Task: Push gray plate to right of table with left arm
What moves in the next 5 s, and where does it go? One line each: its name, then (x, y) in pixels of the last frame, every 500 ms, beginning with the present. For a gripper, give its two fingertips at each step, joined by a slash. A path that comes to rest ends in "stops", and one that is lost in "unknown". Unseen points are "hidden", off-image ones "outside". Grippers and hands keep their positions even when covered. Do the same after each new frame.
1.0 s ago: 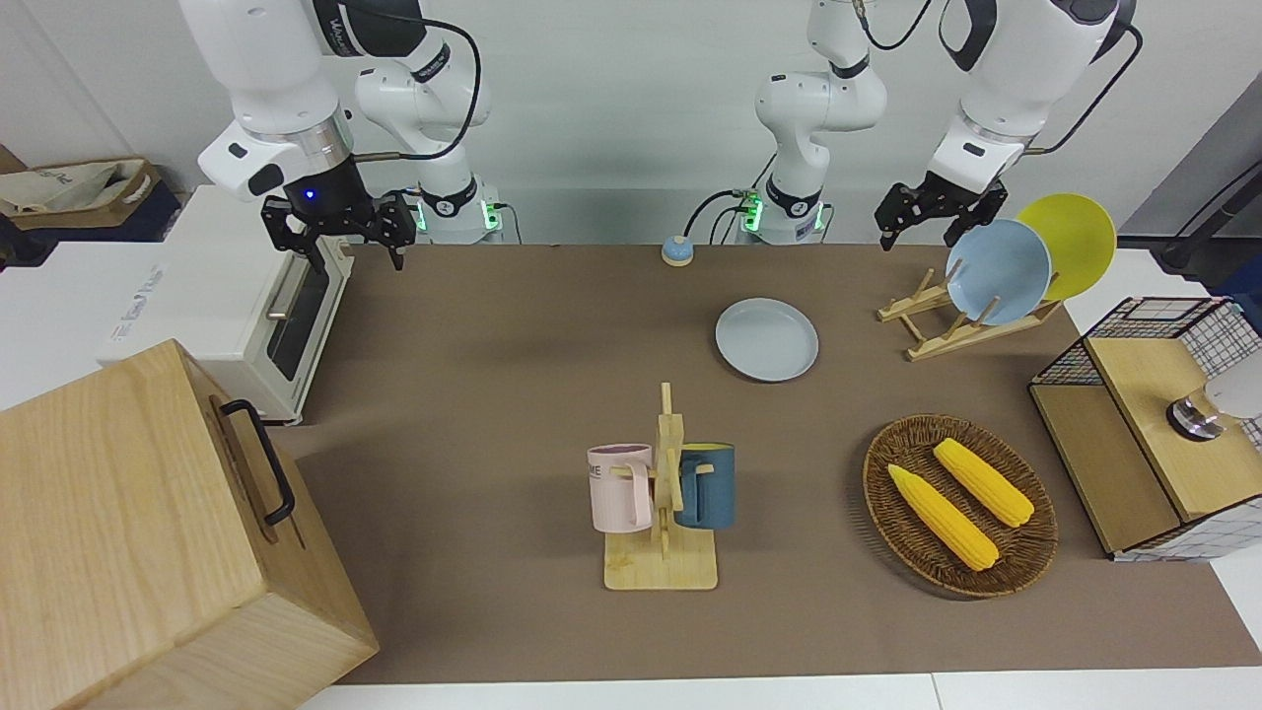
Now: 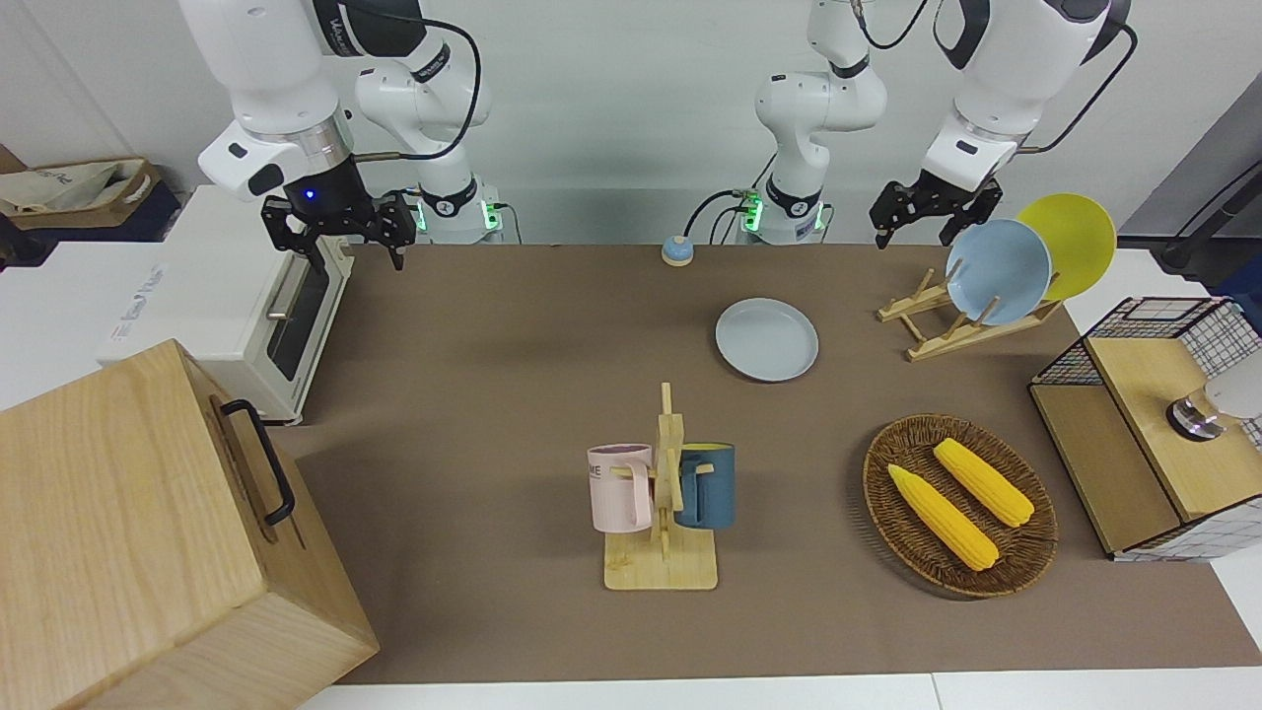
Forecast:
gray plate: (767, 339) (767, 339) (767, 339) (767, 339) (767, 339) (767, 339) (767, 339) (767, 339) (766, 340) (741, 343) (682, 348)
robot's left gripper: (880, 245)/(939, 242) (860, 256)/(916, 252) (827, 280)/(880, 277) (807, 306)/(857, 305) (798, 326)/(844, 324) (786, 337)/(831, 336) (789, 341)/(826, 340) (808, 343)/(811, 343) (807, 343)/(809, 343) (771, 343)/(771, 343) (719, 343)/(720, 343)

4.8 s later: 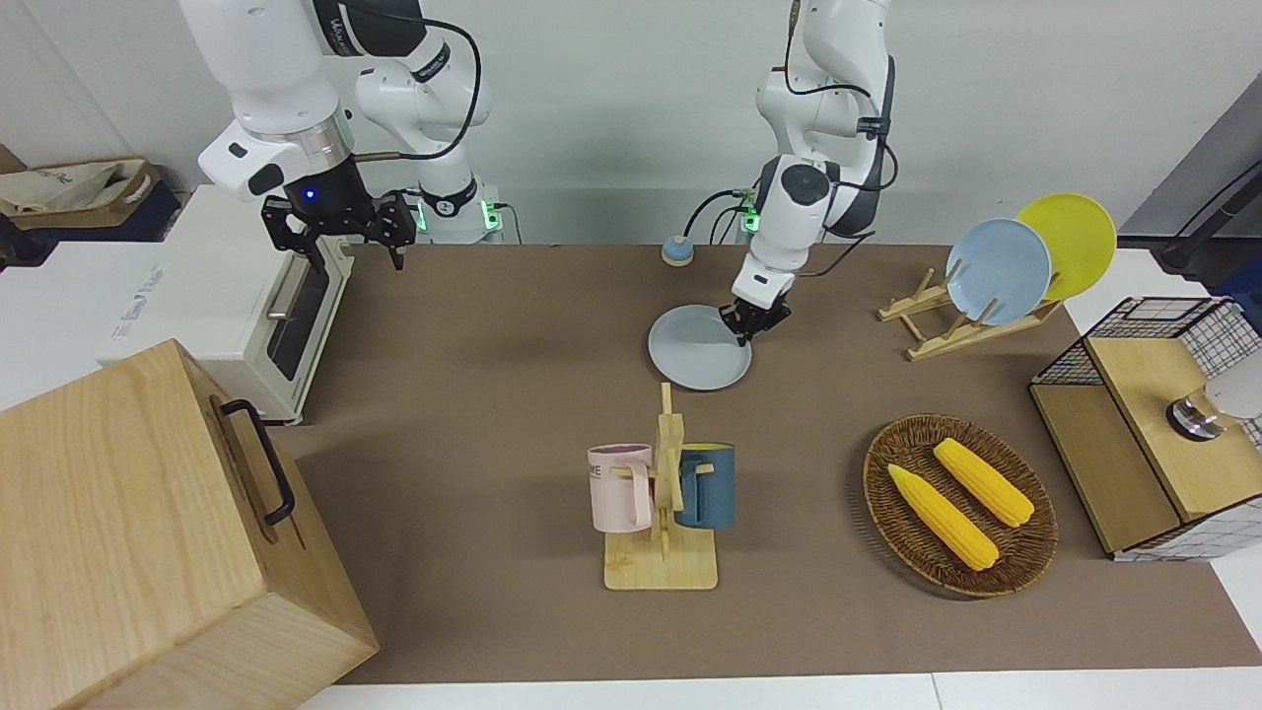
gray plate: (700, 347) (654, 349) (604, 350) (552, 352) (511, 355) (495, 357) stops
robot's left gripper: (741, 344)/(742, 344) (695, 345)/(695, 345) (649, 344)/(650, 344) (594, 341)/(595, 341) (547, 345)/(547, 345) (527, 349)/(548, 344) (519, 349)/(562, 339) (538, 343)/(583, 332) (600, 334)/(648, 323) (691, 315)/(742, 306) (771, 299)/(824, 294)

